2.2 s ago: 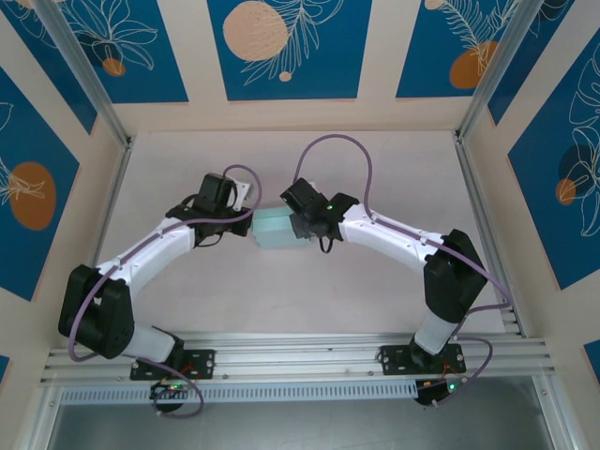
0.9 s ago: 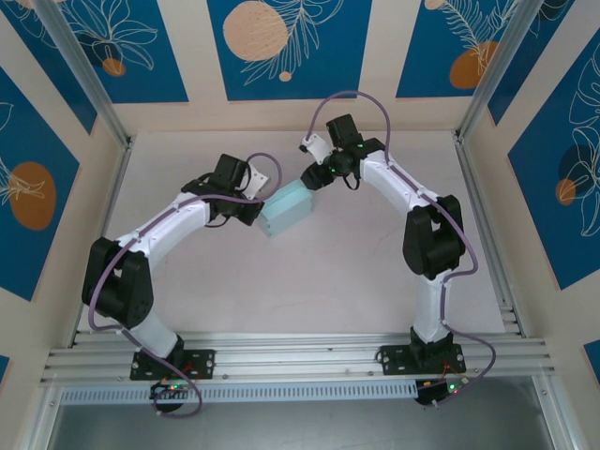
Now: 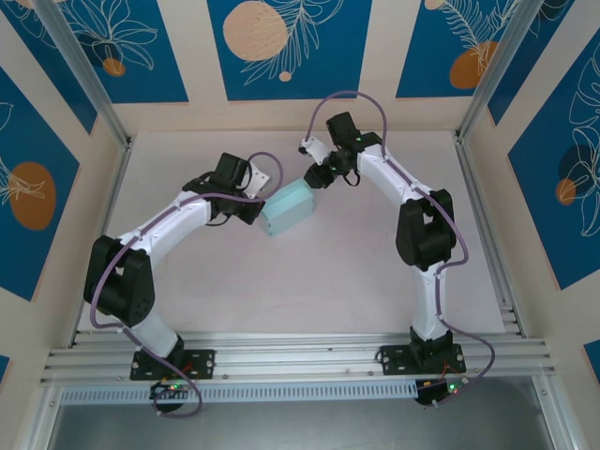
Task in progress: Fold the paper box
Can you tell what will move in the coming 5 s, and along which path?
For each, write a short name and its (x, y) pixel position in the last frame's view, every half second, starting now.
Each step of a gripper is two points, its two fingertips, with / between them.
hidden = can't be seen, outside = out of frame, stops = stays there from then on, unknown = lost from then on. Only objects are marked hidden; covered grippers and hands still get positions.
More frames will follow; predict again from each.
robot's left gripper: (258, 209)/(258, 209) (258, 206)/(258, 206) (257, 200)/(257, 200) (256, 199)/(256, 199) (256, 199)/(256, 199) (257, 198)/(257, 198) stops
robot's right gripper: (307, 181)/(310, 177) (307, 181)/(308, 181) (307, 184)/(308, 184) (307, 188)/(308, 187) (306, 189)/(307, 189) stops

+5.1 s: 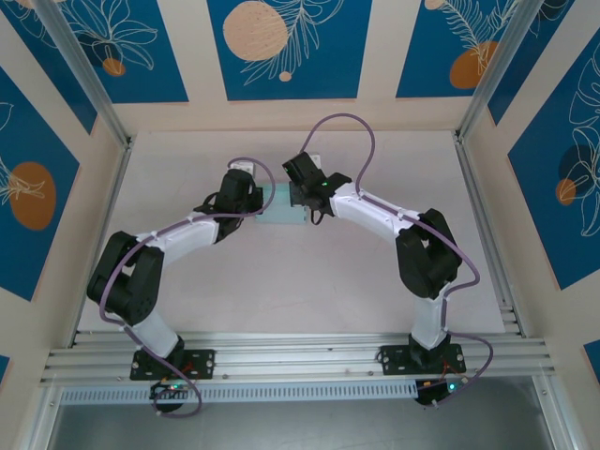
robot's right gripper: (304, 191)/(304, 191) (302, 188)/(302, 188) (302, 189)/(302, 189) (302, 191)/(302, 191) (300, 190)/(300, 190) (300, 197)/(306, 196) (303, 205)/(312, 204) (309, 205)/(310, 205) (308, 206)/(311, 206) (294, 209)/(315, 207) (302, 189)/(325, 190)

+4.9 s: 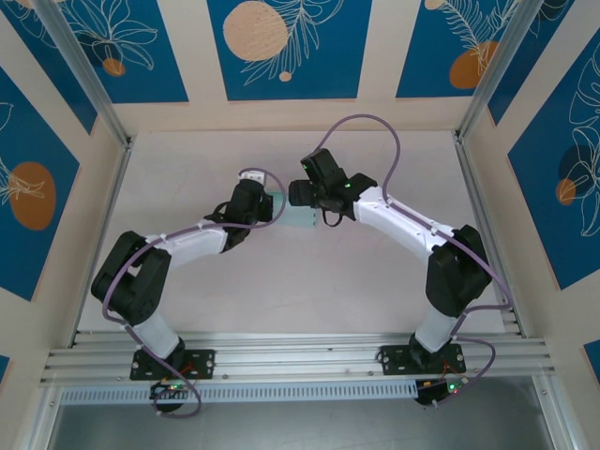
light blue paper box: (290, 208) (291, 208) (290, 209) (290, 210) (289, 213) (289, 217) (288, 221) (286, 227) stops
robot's left gripper: (264, 199)/(264, 199) (264, 199)/(264, 199) (265, 199)/(265, 199) (264, 199)/(264, 199) (264, 199)/(264, 199) (251, 203)/(268, 203) (251, 219)/(279, 222) (255, 233)/(282, 239) (252, 228)/(279, 233) (255, 222)/(274, 221) (262, 227)/(275, 225)
robot's right gripper: (297, 193)/(321, 192) (313, 185)/(328, 189) (309, 192)/(322, 197) (308, 194)/(317, 198) (308, 198)/(316, 200) (309, 198)/(316, 201) (306, 198)/(313, 200) (300, 199)/(307, 201) stops

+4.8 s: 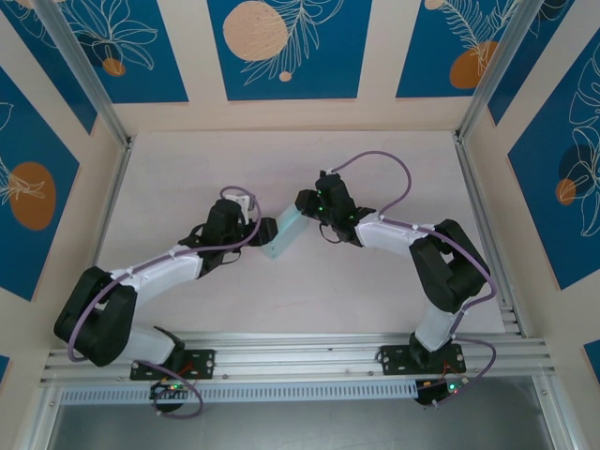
robot's left gripper: (258, 226)/(274, 225) (266, 227)/(276, 226) (265, 227)/(275, 225) (254, 227)/(274, 224) (242, 246)/(265, 238) (243, 263)/(265, 254) (242, 252)/(262, 240) (250, 252)/(267, 240) (259, 250)/(264, 245) (258, 245)/(264, 241) (256, 243)/(262, 238)
robot's right gripper: (300, 200)/(307, 202) (300, 200)/(308, 202) (299, 200)/(307, 203) (298, 200)/(305, 203) (291, 203)/(299, 205) (291, 203)/(299, 205) (290, 202)/(298, 205) (291, 202)/(298, 205) (290, 203)/(298, 205) (295, 202)/(311, 206) (299, 210)/(313, 216)

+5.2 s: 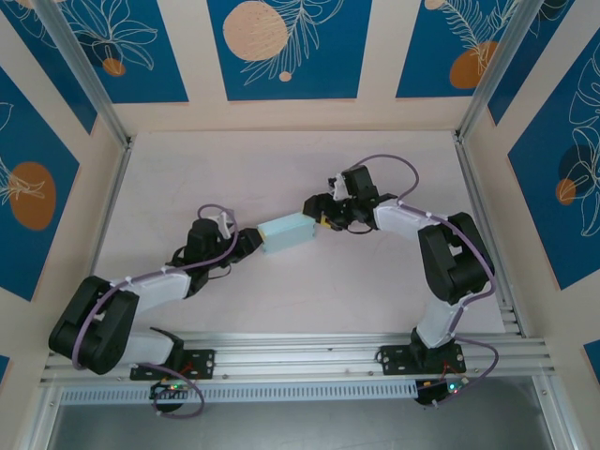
light blue paper box: (287, 233) (288, 233) (288, 232) (287, 230) (287, 229) (287, 232) (286, 244) (285, 254) (286, 250) (292, 233) (292, 228)
robot's left gripper: (256, 241)/(262, 237) (256, 240)/(262, 236) (256, 240)/(262, 236) (257, 239)/(262, 235) (258, 235)/(260, 234) (257, 229)/(258, 229) (247, 265)/(249, 264) (234, 259)/(239, 258) (252, 256)/(259, 253) (266, 224)/(270, 222) (233, 202)/(254, 191)
robot's right gripper: (302, 212)/(316, 220) (310, 213)/(325, 224) (312, 216)/(324, 225) (313, 217)/(321, 223) (314, 219)/(317, 222) (310, 215)/(315, 217) (308, 228)/(317, 230) (310, 239)/(324, 239) (307, 247)/(323, 250) (308, 223)/(319, 227) (321, 200)/(346, 207)

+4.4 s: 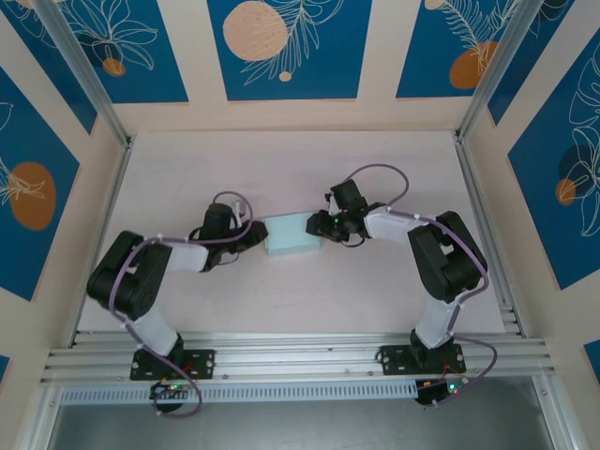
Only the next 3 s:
light blue paper box: (292, 233) (292, 229) (292, 224) stops
robot's left gripper: (265, 234)/(269, 231) (247, 213)/(265, 202) (182, 211)/(214, 208) (177, 219)/(209, 219) (178, 217)/(209, 217) stops
robot's right gripper: (308, 230)/(318, 233) (312, 210)/(333, 216) (371, 210)/(404, 216) (381, 212)/(414, 214) (373, 211)/(404, 207) (379, 210)/(409, 210) (379, 210)/(410, 210)

